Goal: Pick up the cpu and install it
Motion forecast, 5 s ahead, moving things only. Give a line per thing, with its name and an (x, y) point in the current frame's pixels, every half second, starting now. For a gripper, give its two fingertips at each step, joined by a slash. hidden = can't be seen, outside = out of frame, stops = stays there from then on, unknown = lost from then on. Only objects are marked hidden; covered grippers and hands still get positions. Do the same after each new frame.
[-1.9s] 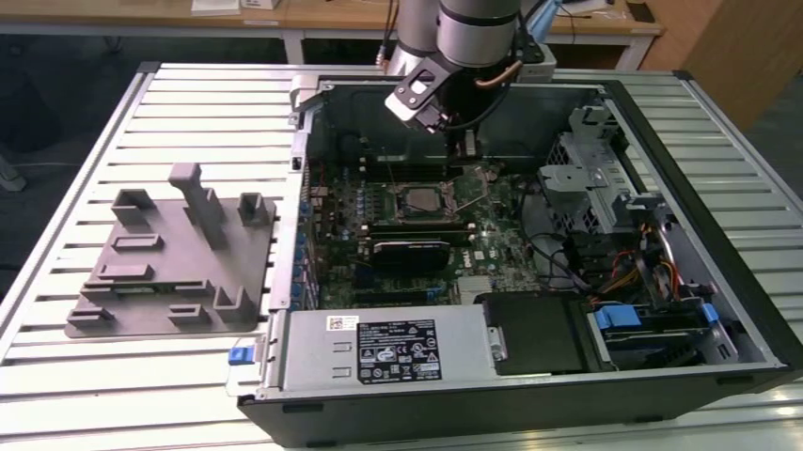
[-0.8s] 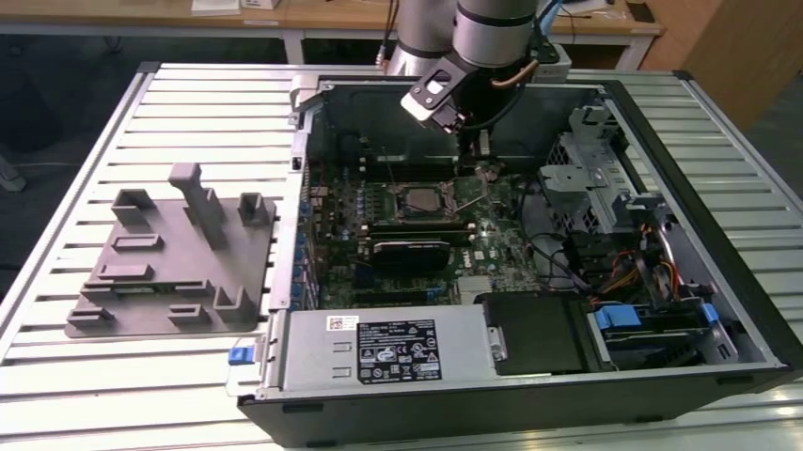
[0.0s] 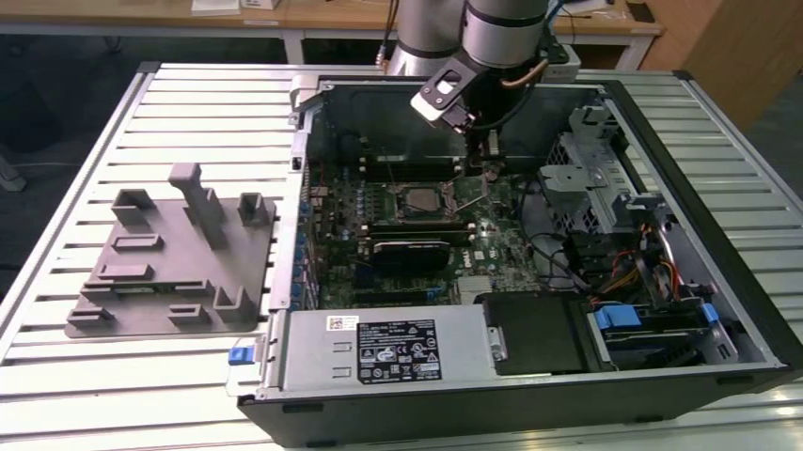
gripper: (470, 179)/(470, 179) (474, 179)/(474, 179) (479, 179)/(479, 179) (486, 179)/(486, 179) (492, 179)/(492, 179) (497, 179)/(496, 179) stops

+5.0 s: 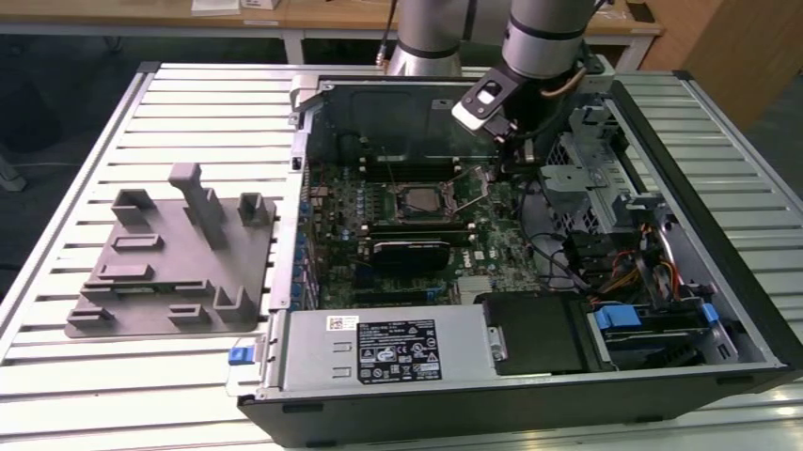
gripper: (499, 184)/(499, 184) (498, 188)/(498, 187) (497, 189)/(497, 188) (495, 189)/(495, 188) (495, 189)/(495, 188) (493, 189)/(493, 189) (489, 189)/(489, 189) (484, 189)/(484, 189) (479, 189)/(479, 189) (472, 189)/(472, 189) (465, 189)/(465, 189)

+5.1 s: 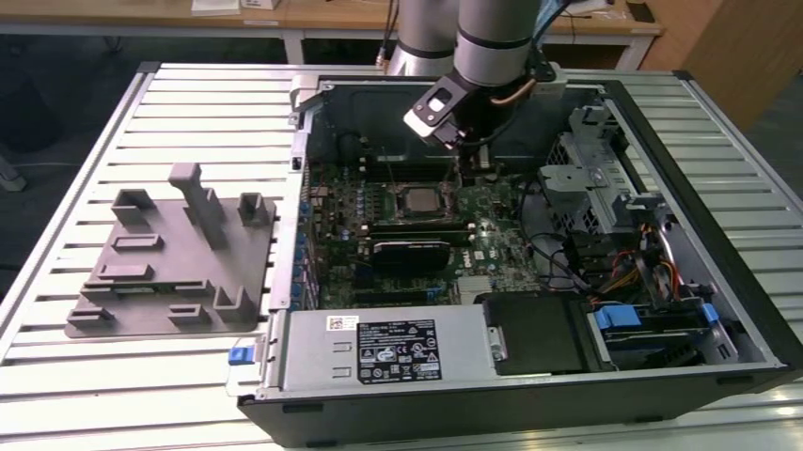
metal CPU socket lever: (458, 189) (452, 188) (447, 189) (444, 190) (440, 192) stops
gripper: (463, 189)/(463, 189) (455, 189)/(455, 189) (447, 190)/(447, 189) (440, 190)/(440, 189) (436, 191)/(436, 191) (431, 194)/(431, 193) stops

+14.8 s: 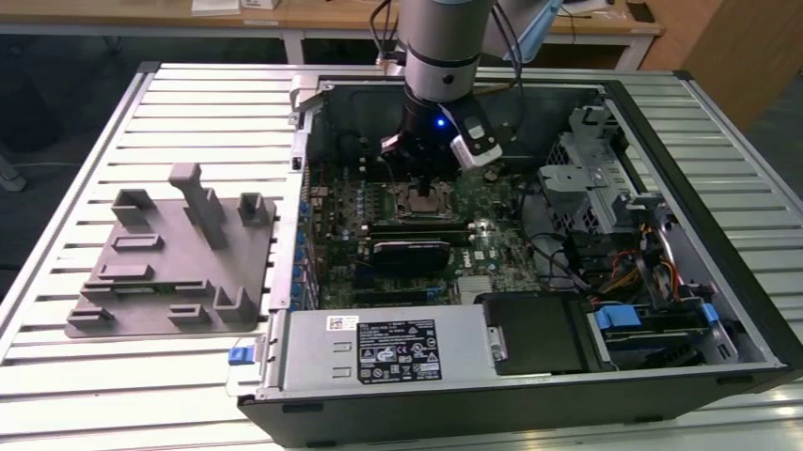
gripper: (422, 196)/(421, 196) (421, 196)/(421, 196) (421, 197)/(420, 197) (420, 197)/(419, 197) (418, 197)/(417, 197) (416, 198)/(415, 198) (413, 198)/(412, 198) (409, 199)/(409, 199) (408, 202)/(407, 202) stops

